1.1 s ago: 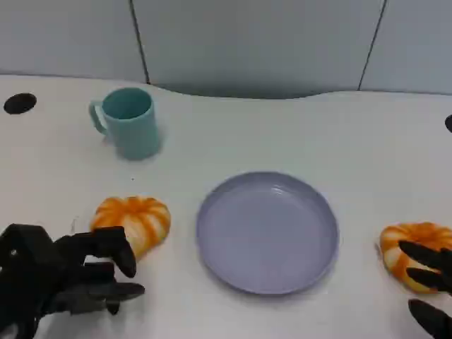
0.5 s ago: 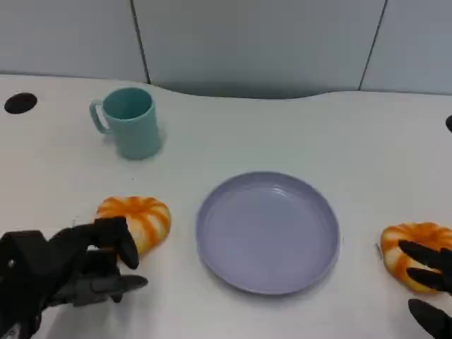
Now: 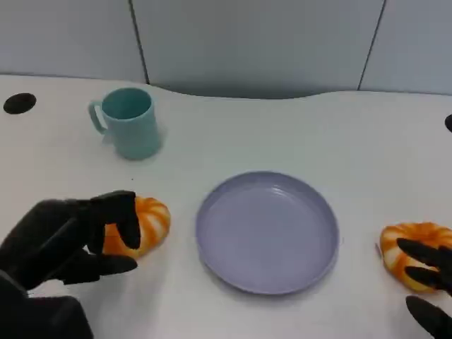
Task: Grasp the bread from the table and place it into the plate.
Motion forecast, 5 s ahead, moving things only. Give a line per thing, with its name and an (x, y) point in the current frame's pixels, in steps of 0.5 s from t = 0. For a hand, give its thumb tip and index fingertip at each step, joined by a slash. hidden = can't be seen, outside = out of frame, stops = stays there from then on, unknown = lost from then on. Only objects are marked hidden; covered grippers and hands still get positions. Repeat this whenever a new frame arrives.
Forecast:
orange striped round bread: (131, 229) (131, 229) (131, 229) (132, 227) (136, 217) (140, 206) (149, 173) (211, 162) (267, 181) (261, 204) (268, 222)
left black robot hand: (136, 264)/(133, 247) (115, 268)/(162, 188) (116, 257)/(163, 186) (119, 250)/(154, 195) (124, 244)/(143, 199) (127, 232)/(143, 190) (139, 205)/(148, 161) (196, 198)/(208, 151) (242, 213)/(267, 171) (232, 223)/(259, 185) (208, 206)/(236, 152)
right black robot hand: (406, 298)/(397, 241) (401, 297)/(392, 239) (400, 298)/(392, 239) (403, 296)/(395, 237) (408, 295)/(401, 235) (410, 295)/(402, 234) (409, 291)/(401, 230) (407, 289)/(399, 230) (406, 292)/(398, 232) stops

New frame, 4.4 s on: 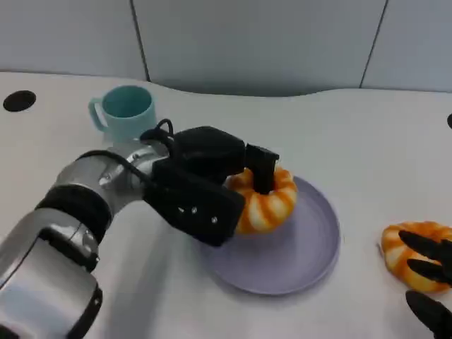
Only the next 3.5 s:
orange striped round bread: (260, 200) (267, 218) (273, 236) (278, 247) stops
left black robot hand: (237, 227)/(263, 192) (213, 210)/(241, 159) (189, 192)/(218, 126) (160, 208)/(184, 147) (147, 261)/(152, 232) (162, 282)/(150, 267) (162, 279)/(149, 267) (161, 275)/(147, 263)
right black robot hand: (406, 293)/(399, 233) (407, 294)/(399, 234) (407, 295)/(400, 235) (407, 297)/(399, 238) (414, 298)/(406, 240) (425, 297)/(417, 239) stops

